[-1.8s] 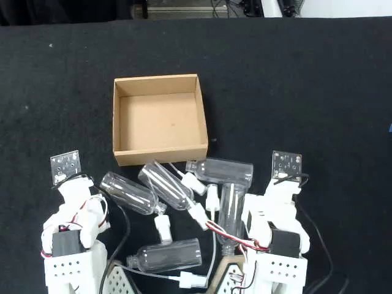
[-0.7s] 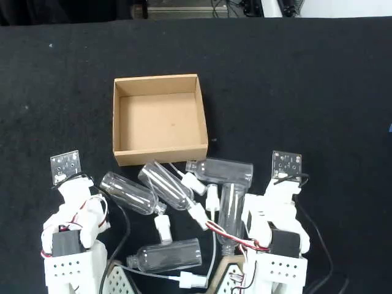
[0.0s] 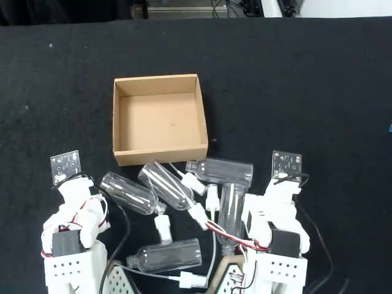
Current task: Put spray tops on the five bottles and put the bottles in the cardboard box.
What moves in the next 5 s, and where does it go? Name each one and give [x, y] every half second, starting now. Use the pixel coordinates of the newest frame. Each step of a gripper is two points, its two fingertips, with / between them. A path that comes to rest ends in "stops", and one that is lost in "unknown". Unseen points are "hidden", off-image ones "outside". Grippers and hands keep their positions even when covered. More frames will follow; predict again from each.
clear plastic bottle: [132, 194] [132, 194] [132, 194] [132, 194] [132, 194] [132, 194] [132, 194] [132, 194] [131, 195] [131, 195] [106, 176]
left gripper: [86, 205]/[92, 207] [86, 205]/[92, 207] [74, 194]/[80, 194] [62, 183]/[69, 181] [60, 175]/[66, 176] [96, 179]/[97, 203] [131, 183]/[128, 231] [140, 185]/[137, 234] [142, 186]/[139, 231] [143, 187]/[141, 227] [120, 168]/[121, 209]

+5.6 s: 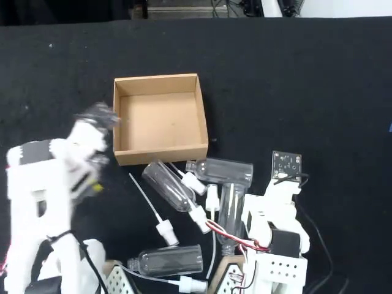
clear plastic bottle: [77, 153] [3, 199] [11, 203] hidden hidden hidden [18, 199] [33, 192] [53, 185] [55, 184] [29, 197]
clear plastic bottle: [232, 218] [232, 218] [232, 218] [232, 218] [232, 218] [232, 218] [234, 218] [243, 219] stops
left gripper: [92, 145]/[98, 187] [0, 184]/[34, 200] [3, 178]/[36, 194] [4, 178]/[37, 193] [7, 177]/[40, 192] [4, 180]/[37, 195] [8, 182]/[40, 193] [23, 172]/[53, 177] [38, 165]/[67, 164] [37, 164]/[66, 160] [10, 176]/[39, 170]
right gripper: [260, 205]/[268, 205] [260, 205]/[268, 205] [260, 205]/[268, 205] [260, 205]/[268, 205] [260, 205]/[268, 205] [260, 205]/[268, 205] [259, 194]/[268, 194] [271, 170]/[279, 170] [254, 166]/[263, 163] [204, 177]/[216, 170] [182, 198]/[197, 186]

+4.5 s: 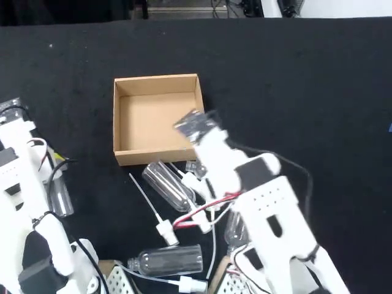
clear plastic bottle: [55, 184] [29, 197] [37, 198] [37, 198] [38, 198] [45, 190] [65, 163] [86, 150] [110, 148] [134, 145] [143, 140]
white spray top: [213, 214] [213, 214] [213, 214] [215, 213] [216, 207] [221, 175] [233, 129] [228, 72] [216, 64] [204, 57] [183, 62]
left gripper: [37, 164]/[66, 160] [10, 176]/[39, 170] [20, 179]/[48, 175] [20, 179]/[49, 175] [20, 178]/[50, 175] [28, 170]/[58, 167] [51, 138]/[82, 138] [71, 126]/[106, 127] [98, 124]/[131, 129] [124, 123]/[157, 131] [134, 117]/[165, 126]
right gripper: [204, 177]/[216, 170] [182, 198]/[197, 186] [201, 194]/[217, 185] [204, 197]/[218, 191] [206, 193]/[219, 188] [209, 159]/[223, 155] [223, 115]/[240, 112] [221, 57]/[247, 55] [209, 51]/[237, 47] [197, 44]/[226, 39] [173, 50]/[201, 41]

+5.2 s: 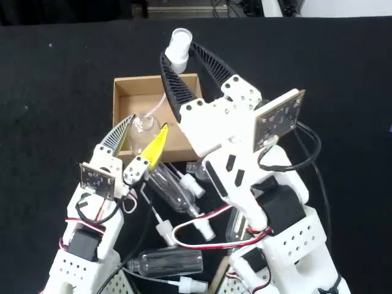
clear plastic bottle: [145, 138] [145, 138] [144, 139] [146, 138] [146, 138] [130, 130] [129, 119] [128, 108] [127, 97] [126, 95] [126, 94]
white spray top: [173, 66] [148, 82] [143, 104] [148, 121] [148, 121] [130, 114] [129, 102] [128, 89] [127, 77] [126, 75] [124, 73]
left gripper: [135, 115]/[167, 123] [136, 115]/[167, 124] [134, 116]/[165, 124] [136, 115]/[167, 123] [136, 115]/[168, 124] [118, 108]/[153, 113] [118, 98]/[150, 102] [117, 88]/[148, 90] [116, 78]/[145, 79] [115, 77]/[144, 77] [115, 77]/[142, 76]
right gripper: [163, 53]/[190, 43] [135, 74]/[161, 60] [140, 93]/[161, 74] [170, 86]/[190, 66] [247, 106]/[269, 104] [263, 119]/[279, 120] [263, 119]/[278, 120] [263, 120]/[278, 121] [263, 120]/[277, 121] [261, 120]/[275, 121] [258, 119]/[273, 121]

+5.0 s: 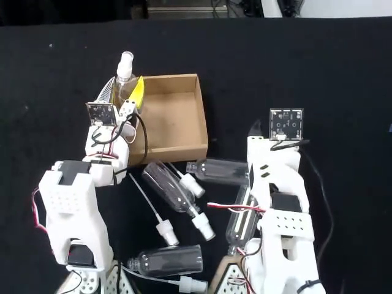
left gripper: [115, 77]/[142, 76] [115, 76]/[142, 75] [116, 74]/[144, 74] [117, 75]/[150, 75] [113, 72]/[148, 73] [108, 60]/[144, 61] [109, 43]/[148, 44] [79, 32]/[122, 30] [63, 57]/[108, 55] [77, 102]/[116, 116] [120, 142]/[142, 175]

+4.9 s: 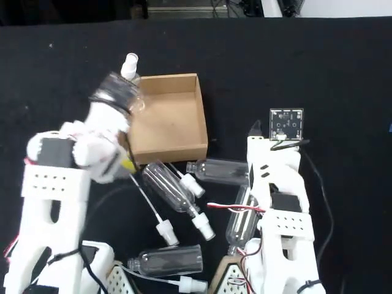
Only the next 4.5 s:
clear plastic bottle: [170, 187] [170, 187] [170, 187] [163, 186] [162, 189] [162, 190] [156, 195] [164, 189] stops
left gripper: [109, 136]/[134, 167] [165, 167]/[172, 207] [169, 168]/[187, 198] [170, 174]/[178, 206] [171, 177]/[172, 212] [171, 179]/[170, 216] [167, 186]/[159, 223] [155, 183]/[149, 221] [164, 171]/[173, 202] [172, 160]/[197, 183]

